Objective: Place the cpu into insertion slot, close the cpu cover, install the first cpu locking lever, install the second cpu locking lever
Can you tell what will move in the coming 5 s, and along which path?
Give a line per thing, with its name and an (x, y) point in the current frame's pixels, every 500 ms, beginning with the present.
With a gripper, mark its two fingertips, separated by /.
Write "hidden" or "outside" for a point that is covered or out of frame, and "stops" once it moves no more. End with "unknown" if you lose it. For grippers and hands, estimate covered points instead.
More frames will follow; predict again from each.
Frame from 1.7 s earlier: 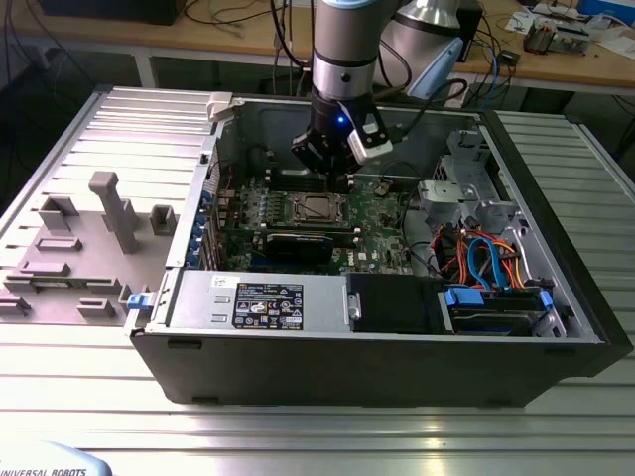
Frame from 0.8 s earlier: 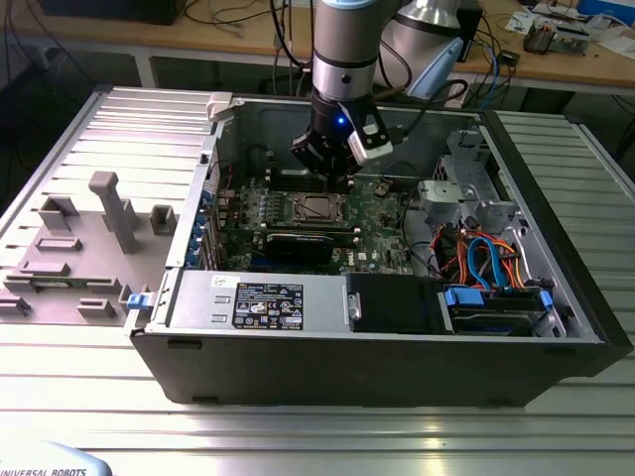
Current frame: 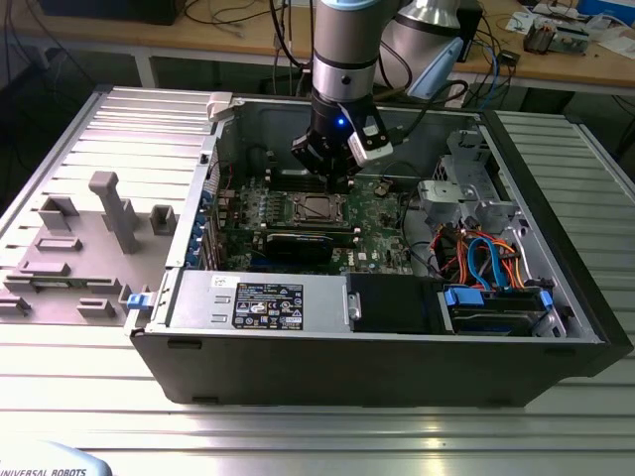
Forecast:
gripper: (331, 192)/(330, 192) (331, 192)/(330, 192) (331, 194)/(330, 194) (331, 197)/(331, 197) (331, 198)/(331, 198) (331, 198)/(331, 198) (331, 199)/(331, 199) (331, 202)/(330, 202) (328, 205)/(328, 205) stops

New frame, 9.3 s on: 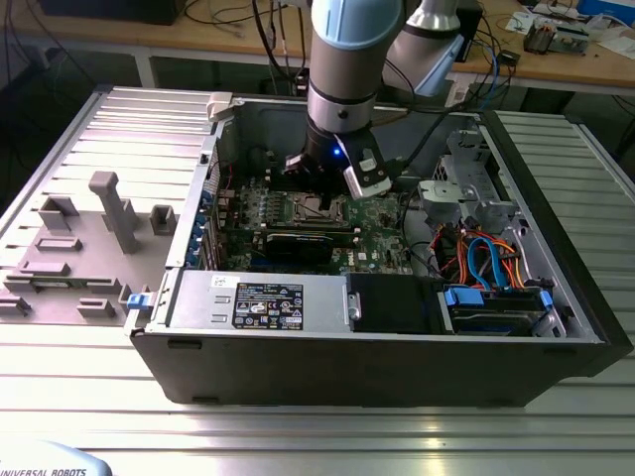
gripper: (326, 206)/(325, 206) (325, 209)/(325, 209) (325, 209)/(325, 209) (325, 209)/(325, 209) (325, 210)/(325, 210) (322, 213)/(322, 213) (312, 214)/(312, 214) stops

